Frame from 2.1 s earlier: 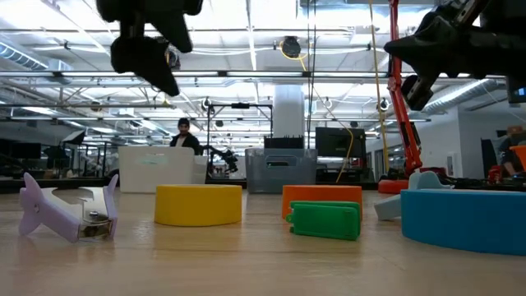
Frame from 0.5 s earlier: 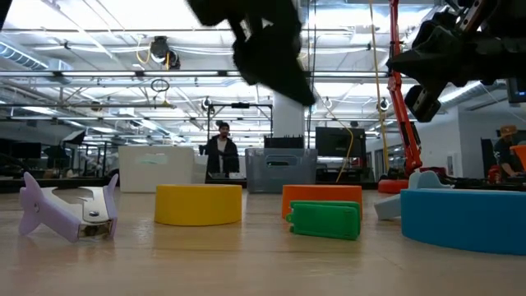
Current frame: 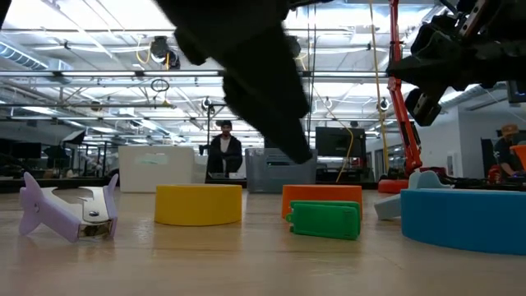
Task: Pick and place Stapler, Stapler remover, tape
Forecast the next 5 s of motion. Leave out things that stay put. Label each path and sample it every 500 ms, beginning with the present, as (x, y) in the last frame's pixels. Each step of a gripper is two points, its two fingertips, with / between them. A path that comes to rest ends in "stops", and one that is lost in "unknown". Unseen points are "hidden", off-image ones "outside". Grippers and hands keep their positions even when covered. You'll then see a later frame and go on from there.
green stapler: (324, 220) (324, 220) (382, 228) (390, 229) (390, 229) (390, 229) (390, 229) (390, 229) (375, 226) (362, 222) (332, 214)
robot's left gripper: (309, 161)/(305, 122) (319, 182)/(329, 154) (328, 222)/(350, 215) (350, 216)/(402, 179) (342, 213)/(424, 173) (334, 249)/(430, 227) (338, 252)/(439, 226) (330, 250)/(417, 242) (303, 241)/(362, 256) (296, 244)/(346, 265) (305, 250)/(328, 258)

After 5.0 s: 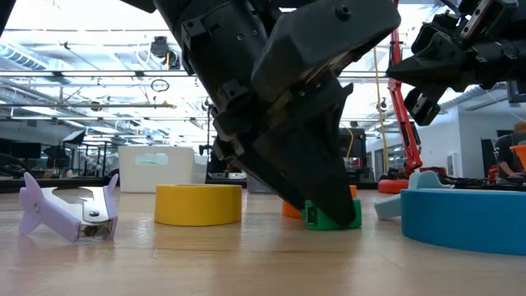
green stapler: (332, 214) (348, 220) (213, 2) (187, 65) (171, 103) hidden hidden hidden hidden hidden hidden
robot's left gripper: (305, 250)/(328, 258) (318, 254)/(328, 254) (217, 16)/(221, 10) (167, 64)/(170, 65) (159, 132)/(162, 133) (169, 152)/(172, 152) (178, 165)/(180, 165) (171, 166)/(174, 166) (167, 164)/(177, 167) (178, 124)/(189, 121) (162, 74)/(171, 63)
robot's right gripper: (387, 73)/(386, 73) (387, 73)/(386, 74) (386, 71)/(386, 71) (384, 73)/(384, 73) (384, 73)/(384, 73) (384, 73)/(384, 74) (384, 73)/(384, 74) (384, 73)/(384, 74) (384, 73)/(383, 74) (384, 70)/(383, 70) (376, 41)/(376, 42)

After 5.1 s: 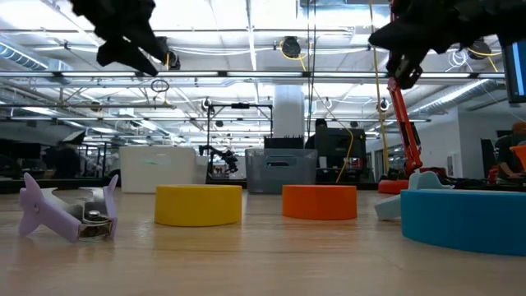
orange tape roll: (320, 201) (320, 201) (320, 201) (320, 201) (320, 201) (320, 201) (322, 201) (319, 187) (294, 131) (254, 98) (272, 142)
robot's left gripper: (159, 74)/(167, 61) (140, 86)/(143, 69) (123, 96)/(125, 79) (117, 105)/(119, 88) (118, 102)/(119, 84) (117, 103)/(116, 85) (115, 103)/(113, 85) (114, 104)/(112, 85) (115, 103)/(113, 85) (115, 102)/(114, 83) (118, 101)/(119, 82)
robot's right gripper: (371, 40)/(371, 41) (359, 52)/(359, 53) (360, 45)/(360, 45) (355, 79)/(355, 80) (323, 121)/(322, 131) (313, 168)/(312, 175) (318, 182)/(316, 189) (320, 200)/(320, 203) (293, 134)/(294, 136) (258, 95)/(260, 96) (275, 137)/(277, 137)

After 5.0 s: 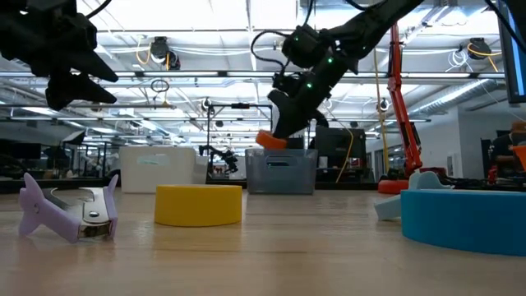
orange tape roll: (271, 141) (277, 161) (279, 170) (275, 178) stops
robot's left gripper: (117, 101)/(119, 82) (121, 96)/(123, 75) (122, 95)/(123, 74) (121, 95)/(123, 74) (122, 95)/(121, 76) (125, 61)/(111, 28) (156, 49)/(139, 11) (216, 92)/(215, 57) (217, 137)/(230, 104) (196, 150)/(210, 124) (191, 177)/(207, 161)
robot's right gripper: (274, 136)/(276, 136) (278, 152)/(279, 152) (281, 153)/(283, 153) (275, 131)/(278, 131) (250, 23)/(248, 34) (260, 28)/(260, 47) (332, 57)/(332, 70) (415, 21)/(407, 36) (466, 16)/(453, 32) (478, 0)/(462, 18) (478, 1)/(462, 18)

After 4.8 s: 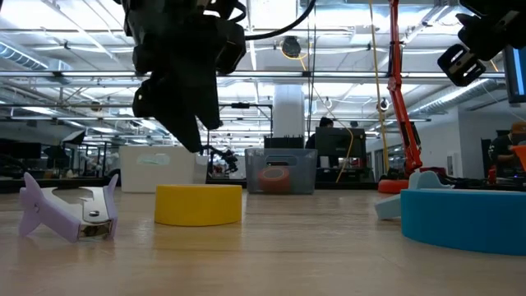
yellow tape roll: (198, 205) (193, 204) (224, 147) (276, 76) (280, 112) (283, 144) (284, 158) (285, 170) (288, 174) stops
robot's left gripper: (201, 153)/(218, 132) (176, 222)/(195, 215) (200, 203)/(203, 200) (270, 47)/(273, 44) (267, 96)/(269, 95) (276, 146)/(278, 146) (279, 160)/(282, 159) (277, 159)/(285, 159) (280, 98)/(291, 89) (324, 57)/(335, 38) (386, 108)/(410, 91)
robot's right gripper: (478, 0)/(462, 18) outside/(462, 16) outside/(462, 16) outside/(460, 10) outside/(454, 11) outside/(455, 11) outside/(455, 10) outside/(456, 10) outside/(457, 10) outside/(457, 12) outside/(457, 15)

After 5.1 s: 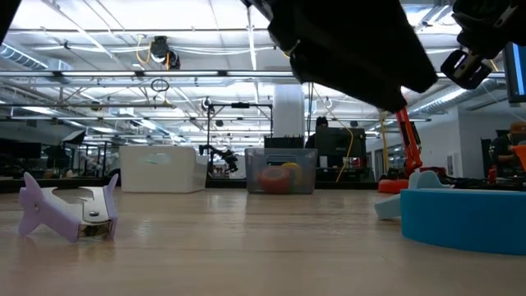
blue tape roll: (472, 220) (472, 220) (472, 220) (468, 221) (400, 169) (333, 117) (279, 83) (279, 119) (278, 155) (277, 165) (275, 171)
robot's left gripper: (402, 108)/(430, 89) (440, 139)/(474, 133) (462, 141)/(495, 137) (459, 231)/(481, 257) (445, 100)/(448, 97) (325, 7)/(327, 5) (280, 94)/(282, 94) (282, 144)/(284, 143) (279, 161)/(281, 161) (275, 162)/(280, 162) (273, 108)/(282, 104)
robot's right gripper: outside/(457, 17) (469, 6)/(456, 24) (468, 10)/(456, 27) (461, 22)/(450, 39) (457, 26)/(447, 42) (448, 30)/(439, 45) (444, 32)/(436, 47) stops

